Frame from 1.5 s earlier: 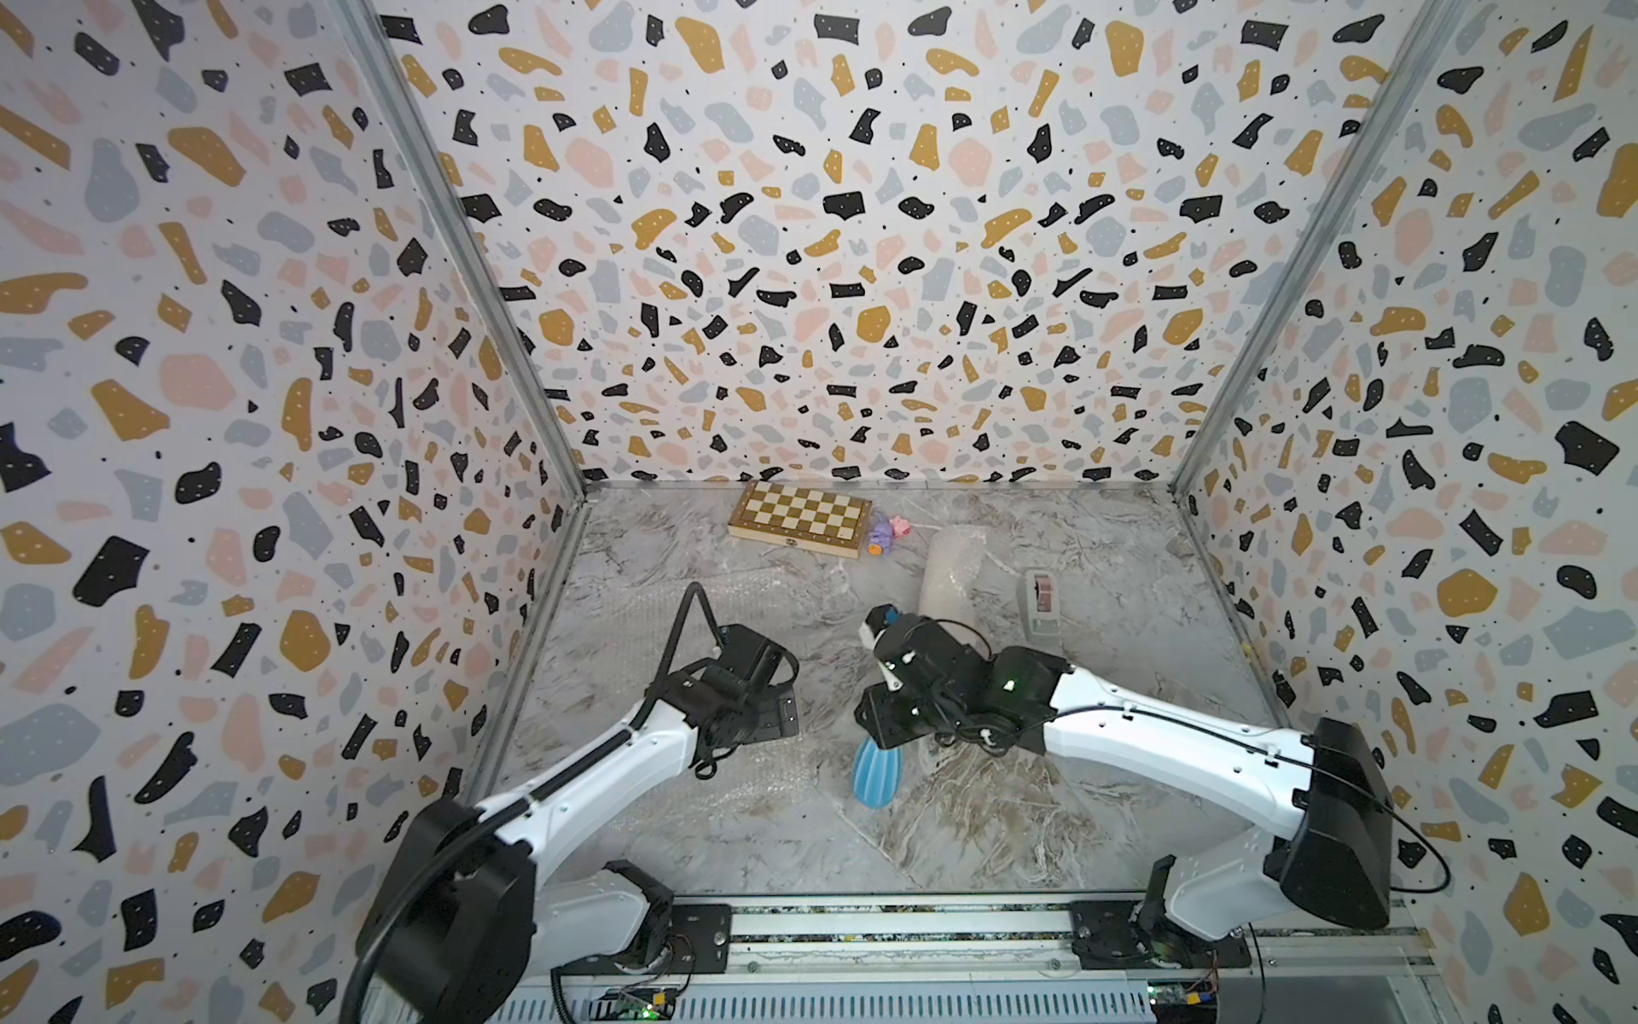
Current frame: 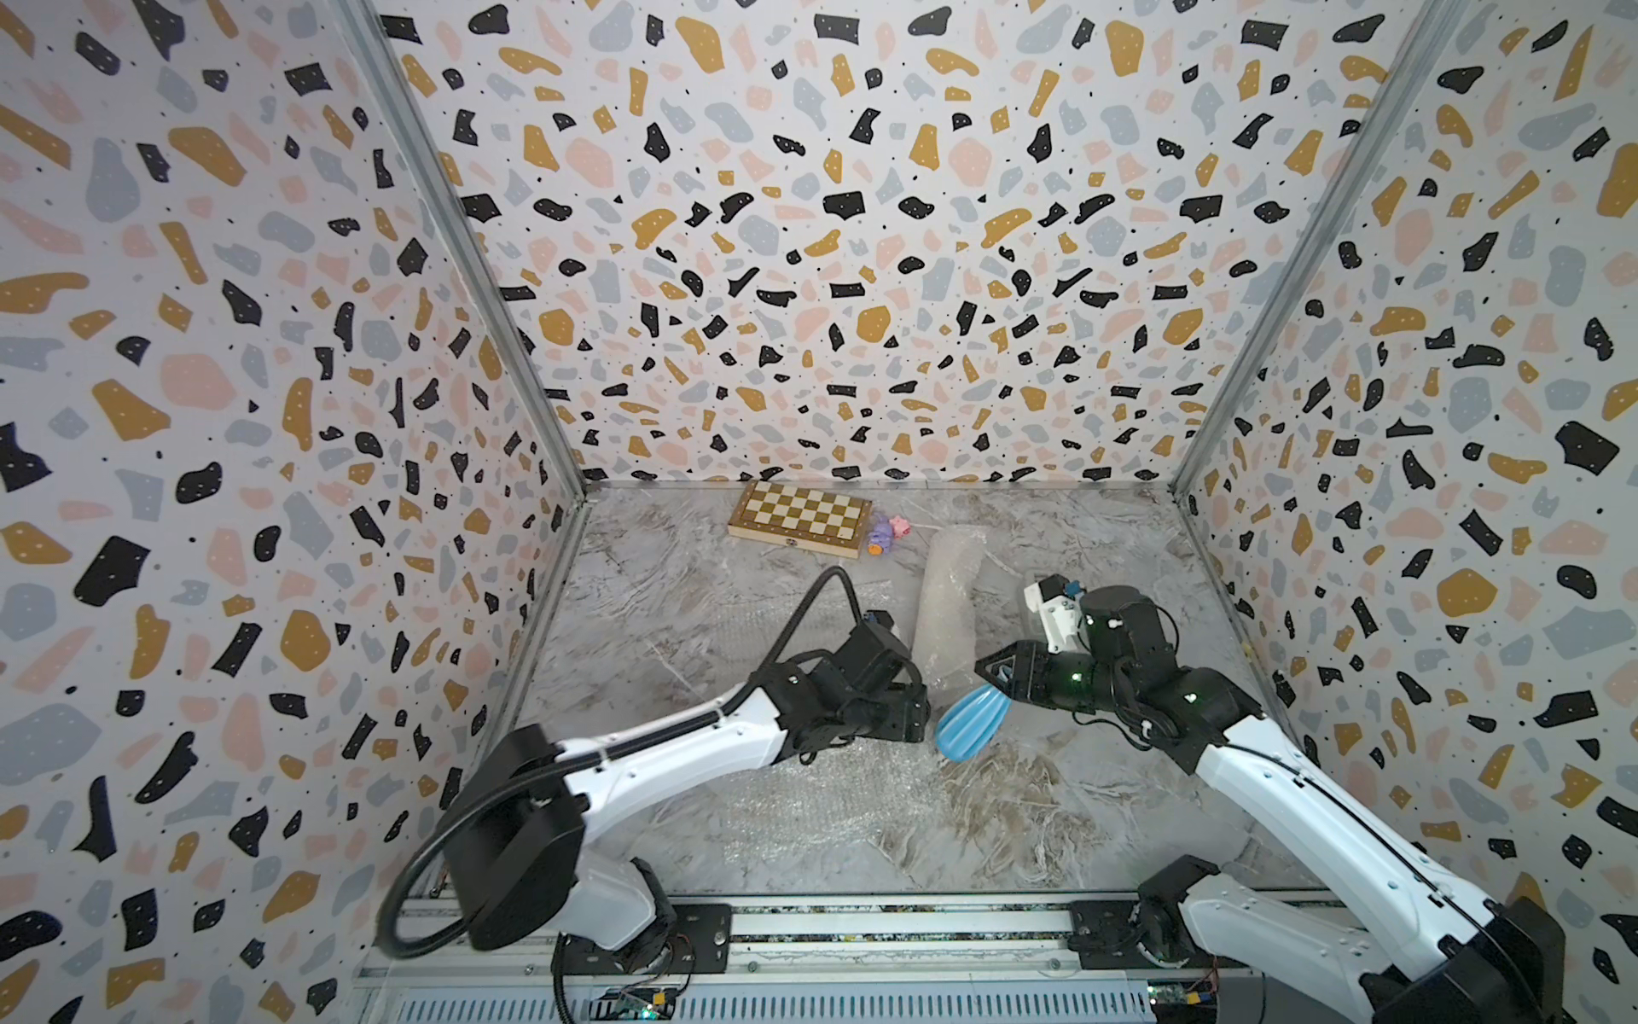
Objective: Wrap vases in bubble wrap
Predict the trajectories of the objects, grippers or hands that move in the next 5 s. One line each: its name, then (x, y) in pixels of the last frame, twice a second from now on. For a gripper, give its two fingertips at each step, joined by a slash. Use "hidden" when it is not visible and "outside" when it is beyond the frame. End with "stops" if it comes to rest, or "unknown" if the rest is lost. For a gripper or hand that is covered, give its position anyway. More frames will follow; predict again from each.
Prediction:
blue ribbed vase: (973, 719) (925, 734) (877, 748) (829, 763) (836, 750) (843, 737) (843, 738) (836, 739) stops
left gripper: (929, 732)/(929, 707) (892, 755)/(892, 727) (854, 778)/(854, 748) (816, 801)/(816, 768) (832, 790)/(832, 759) (832, 783)/(833, 753) (829, 778)/(831, 749) (804, 763)/(802, 733) (788, 766)/(784, 738) (778, 768)/(774, 740) (768, 768)/(766, 740)
right gripper: (978, 666)/(1001, 694) (931, 685)/(955, 718) (884, 705)/(909, 742) (837, 724)/(863, 765) (855, 722)/(882, 761) (858, 682)/(879, 715) (860, 699)/(881, 733) (849, 763)/(872, 811) (841, 794)/(866, 841) (839, 788)/(863, 832) (838, 776)/(860, 817)

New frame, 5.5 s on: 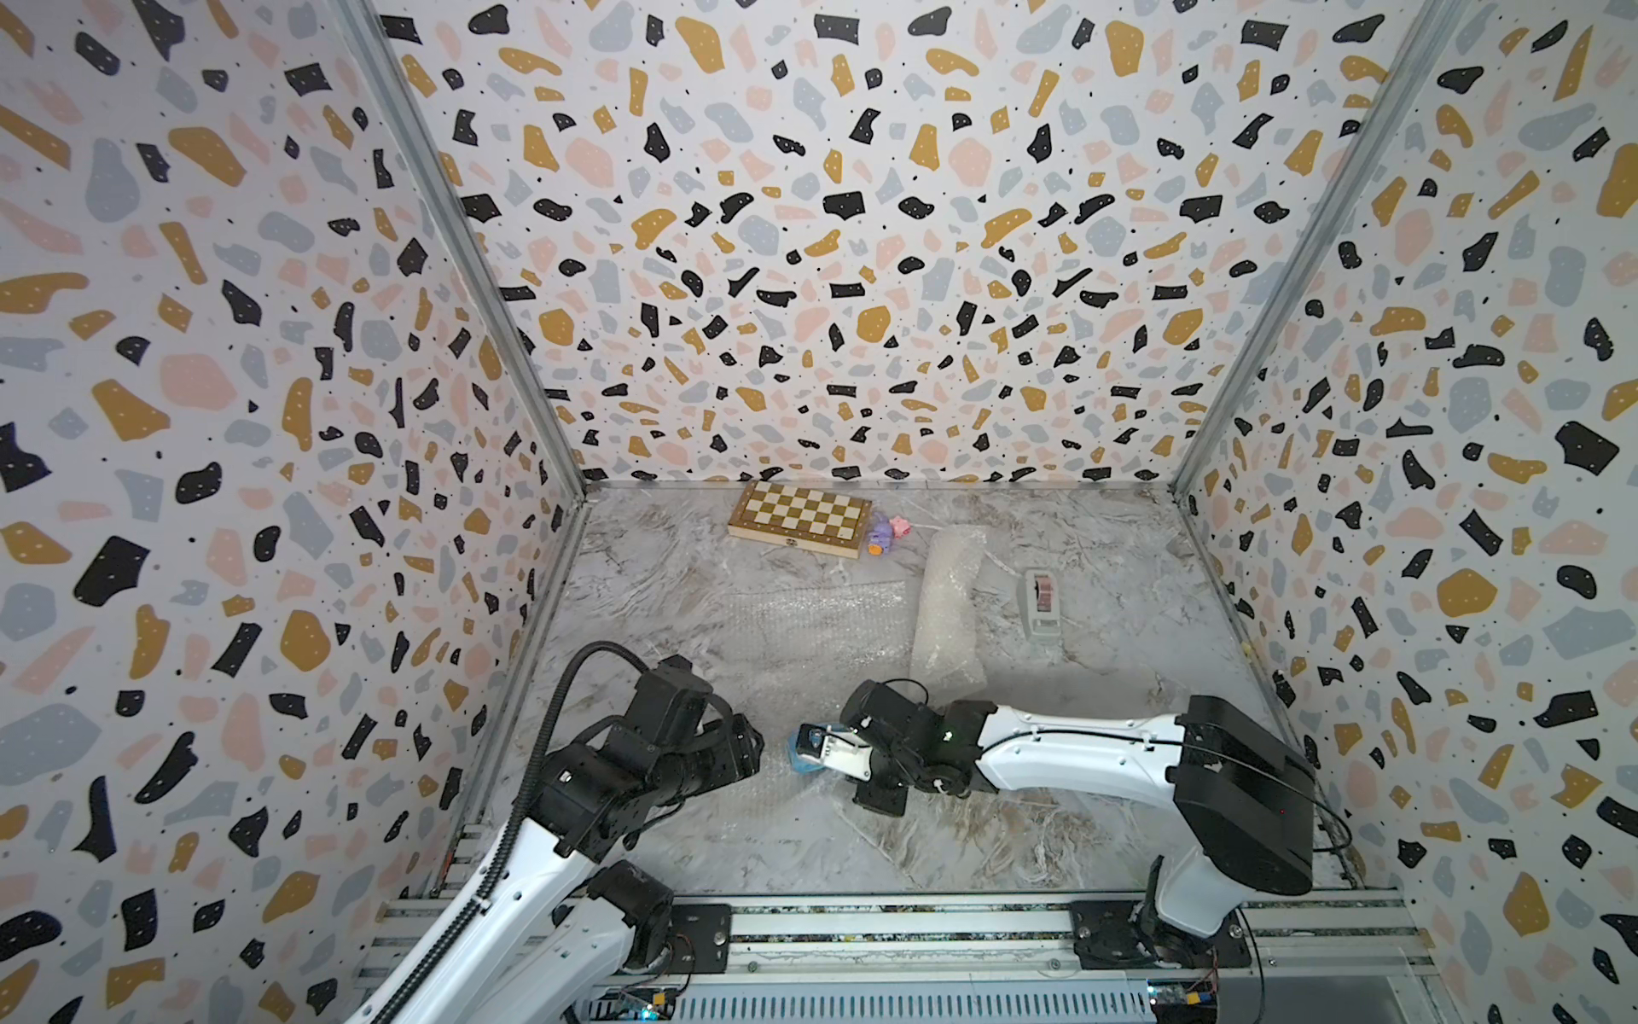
blue ribbed vase: (822, 750) (814, 716) (816, 693) (817, 690) (813, 692) (809, 694) (814, 694) (819, 694) (820, 700) stops
clear bubble wrap sheet: (811, 709) (807, 682) (808, 663) stops
left gripper: (758, 768)/(758, 740) (783, 774)/(781, 748) (804, 751)/(802, 725) (808, 724)/(809, 700) (811, 703)/(812, 682) (814, 681)/(816, 663) stops
right gripper: (837, 763)/(857, 801) (830, 716)/(848, 749) (830, 685)/(854, 712) (839, 661)/(871, 685) (852, 642)/(885, 661) (865, 622)/(898, 637) (829, 696)/(870, 717) (855, 671)/(891, 701) (861, 664)/(900, 694) (868, 658)/(909, 686) (854, 688)/(894, 711)

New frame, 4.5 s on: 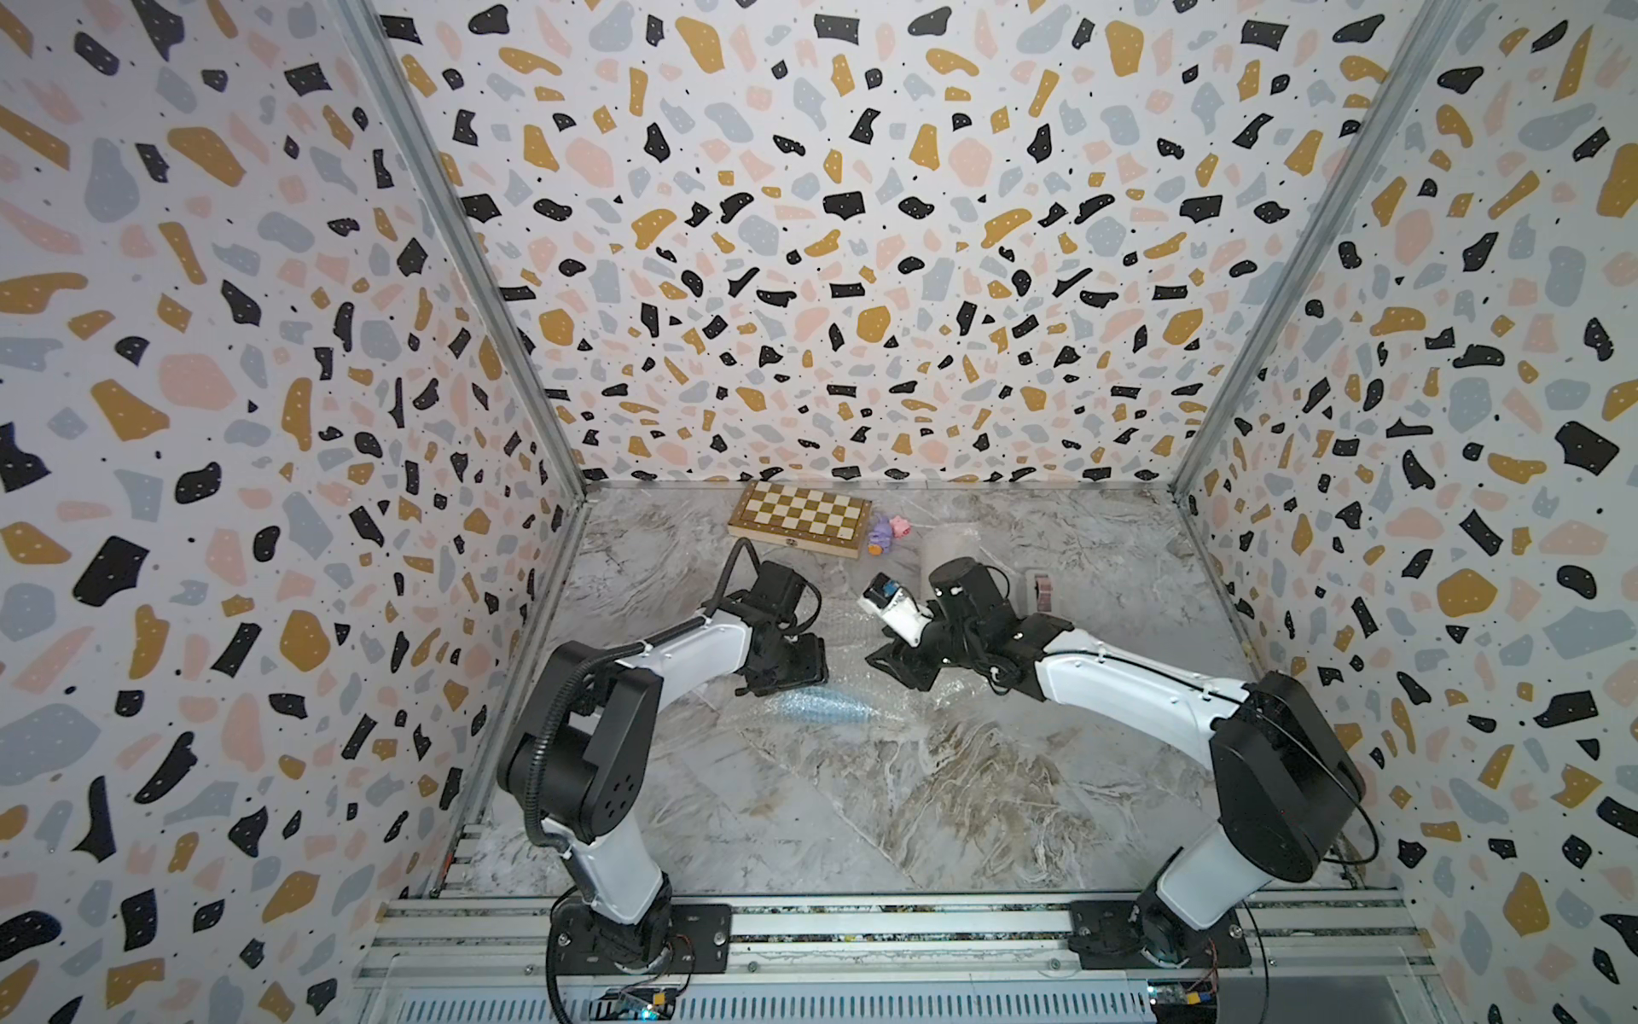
blue ribbed vase: (822, 707) (819, 710) (817, 714) (809, 730) (802, 730) (801, 734) (798, 735) (791, 740) stops
clear bubble wrap sheet: (819, 663) (818, 665) (817, 668) (811, 678) (807, 681) (806, 685) (806, 687) (804, 697) (809, 713) stops
left gripper: (822, 684)/(824, 663) (816, 686)/(822, 664) (810, 688)/(819, 665) (806, 681)/(809, 658) (799, 701)/(804, 680) (794, 711)/(804, 688) (789, 706)/(798, 685) (766, 670)/(758, 642) (779, 728)/(769, 703) (791, 739)/(797, 718) (792, 735)/(803, 714)
right gripper: (868, 658)/(909, 686) (854, 688)/(894, 711) (841, 718)/(880, 736) (842, 750)/(880, 771) (835, 739)/(874, 759) (832, 757)/(868, 771) (828, 756)/(866, 767) (811, 773)/(844, 786) (802, 775)/(837, 788) (797, 773)/(828, 792) (800, 774)/(822, 808)

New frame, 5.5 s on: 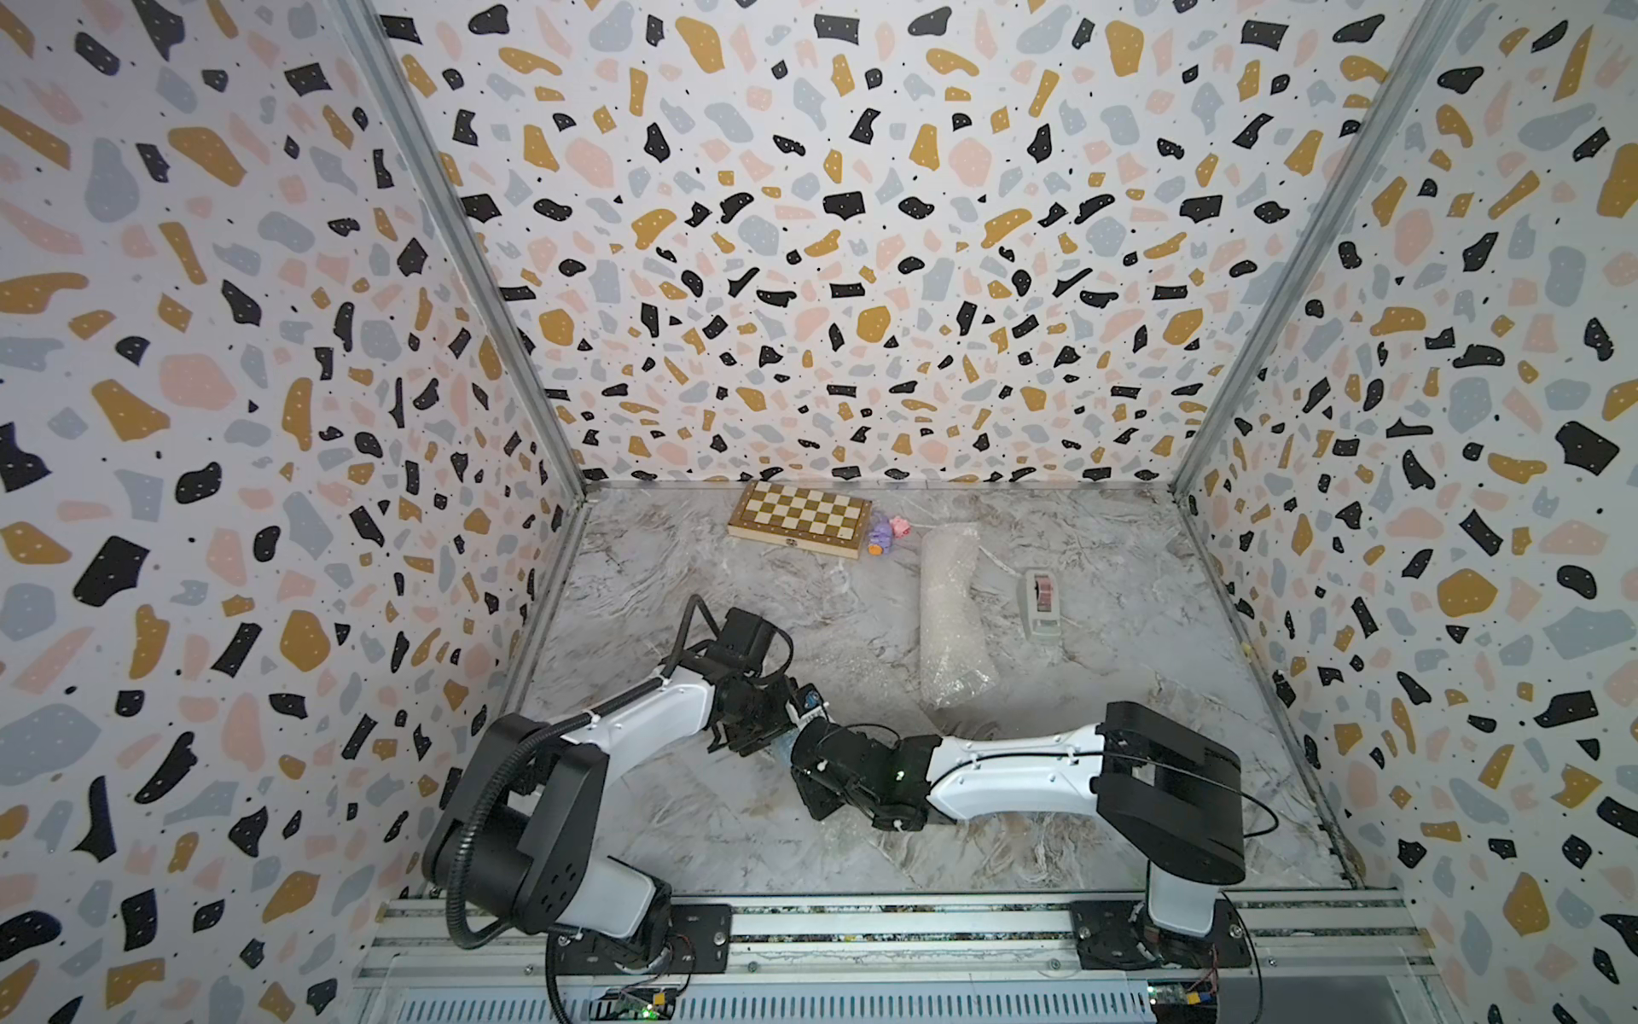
blue ribbed vase: (793, 750) (796, 752) (799, 754) (797, 755) (788, 755) (784, 747) (781, 737) (784, 725) (787, 710) (791, 701) (805, 694)
left gripper: (786, 737)/(799, 714) (797, 736)/(809, 713) (810, 735)/(821, 712) (814, 736)/(823, 713) (808, 739)/(813, 716) (805, 736)/(812, 711) (804, 731)/(814, 703) (803, 732)/(809, 703) (804, 745)/(805, 718) (815, 741)/(816, 715) (850, 719)/(847, 693)
right gripper: (793, 776)/(814, 814) (802, 774)/(824, 809) (811, 772)/(834, 804) (823, 756)/(847, 787) (841, 719)/(866, 750) (834, 693)/(862, 719) (822, 670)/(852, 689) (810, 659)/(844, 676) (809, 658)/(842, 676) (817, 659)/(849, 677) (838, 661)/(867, 678)

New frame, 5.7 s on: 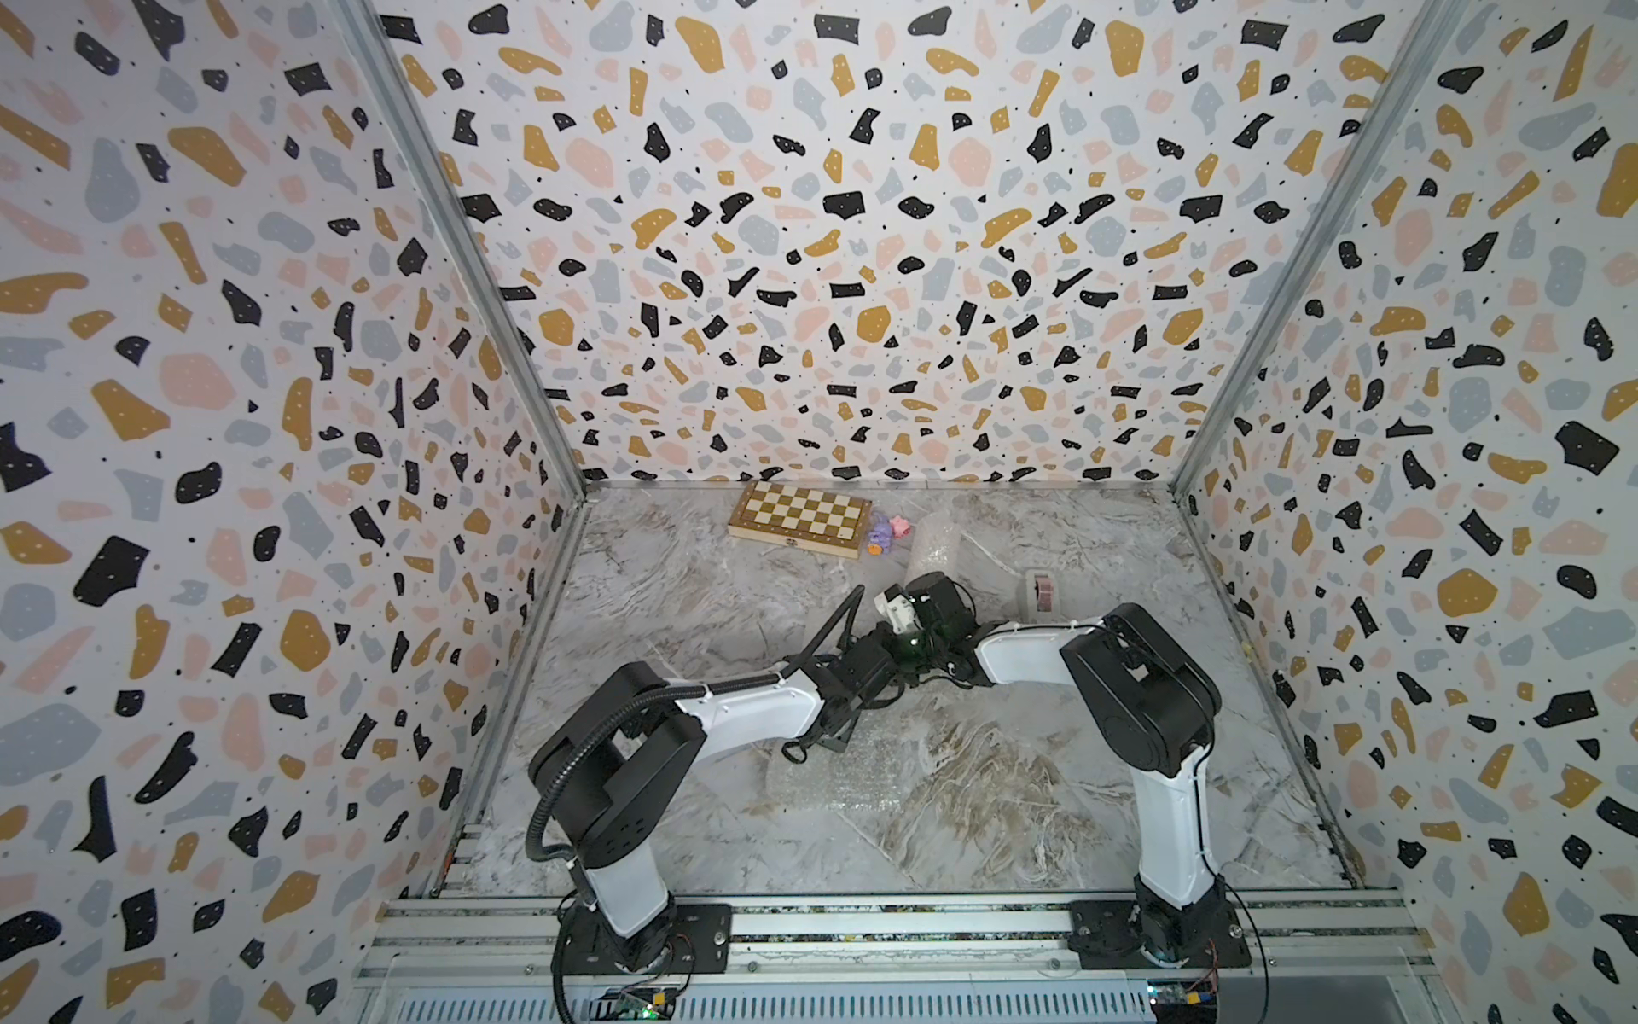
clear bubble wrap sheet: (852, 732) (852, 731) (852, 730) (840, 716) (830, 704) (832, 703) (834, 701) (834, 700) (832, 696) (842, 689) (845, 687)
left gripper: (896, 689)/(888, 663) (862, 702)/(859, 677) (824, 717)/(826, 694) (816, 719)/(819, 695) (822, 715)/(823, 690) (860, 694)/(857, 668) (894, 676)/(887, 651) (870, 703)/(866, 677) (809, 755)/(814, 730) (828, 780)/(835, 749) (834, 779)/(843, 747)

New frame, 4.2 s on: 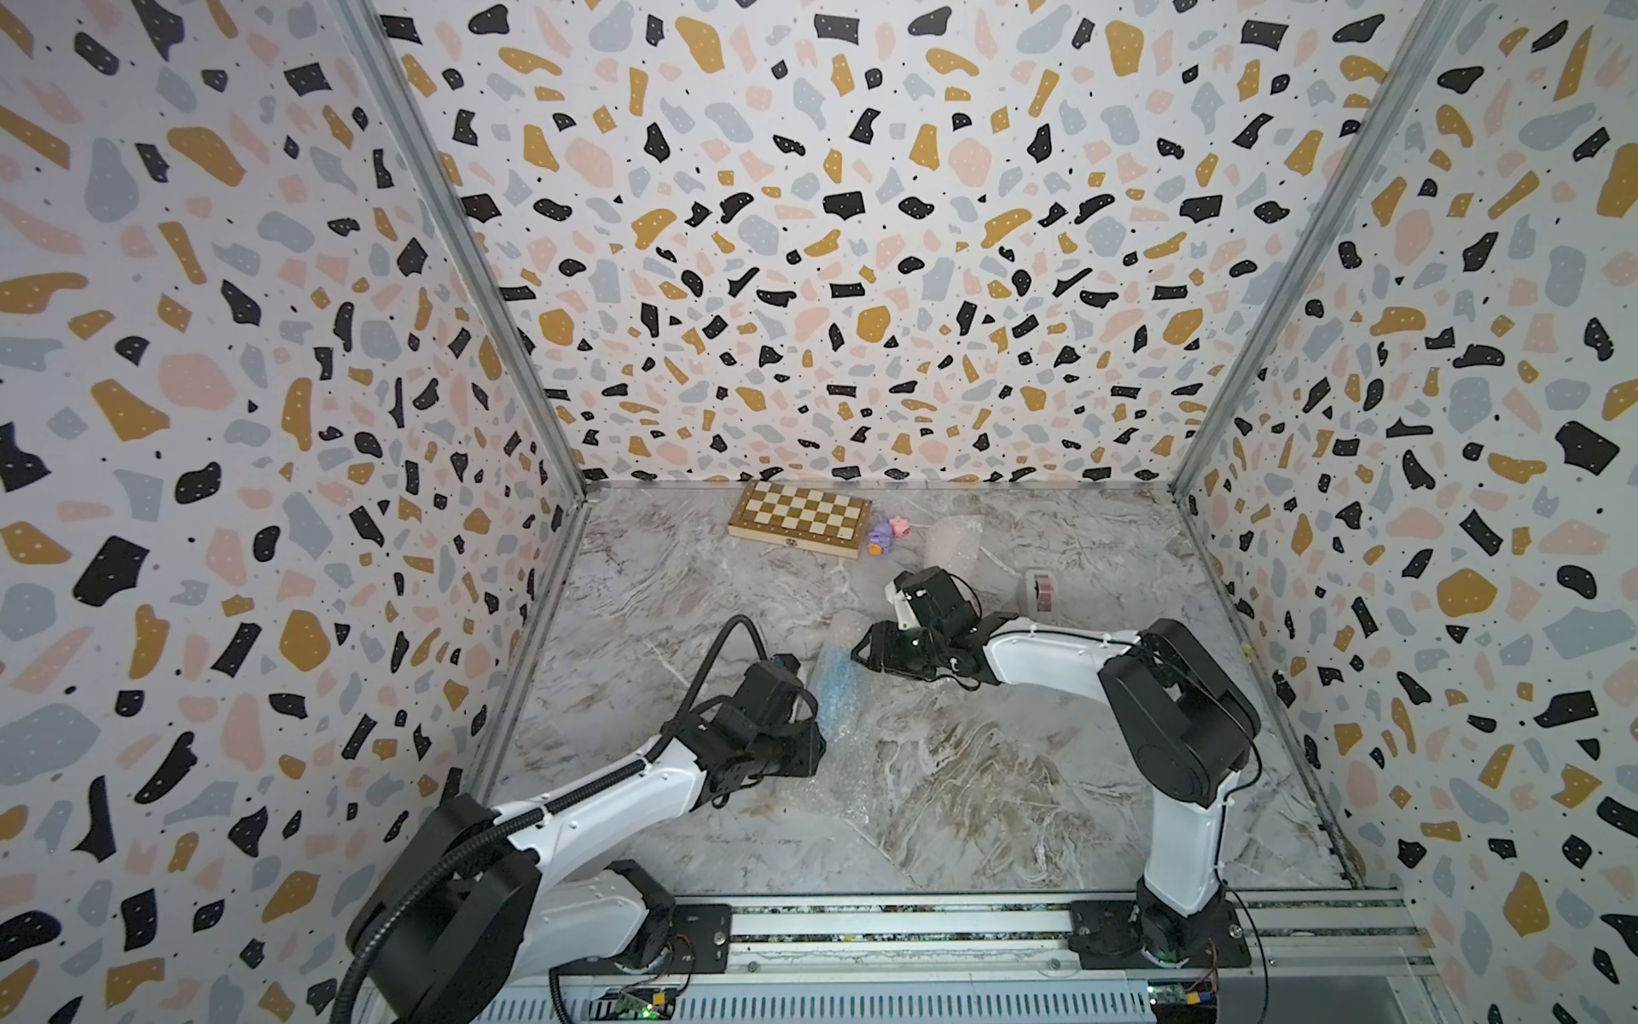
left gripper: (816, 771)/(822, 742) (831, 780)/(840, 749) (837, 778)/(847, 745) (837, 780)/(849, 747) (843, 785)/(855, 751) (840, 778)/(855, 744) (837, 772)/(853, 736) stops
right gripper: (852, 653)/(878, 671) (870, 663)/(895, 682) (877, 689)/(908, 705) (876, 693)/(909, 708) (868, 698)/(901, 713) (857, 701)/(892, 718) (851, 708)/(889, 726) (846, 704)/(882, 722) (840, 697)/(874, 715) (839, 663)/(871, 680) (827, 663)/(863, 678)

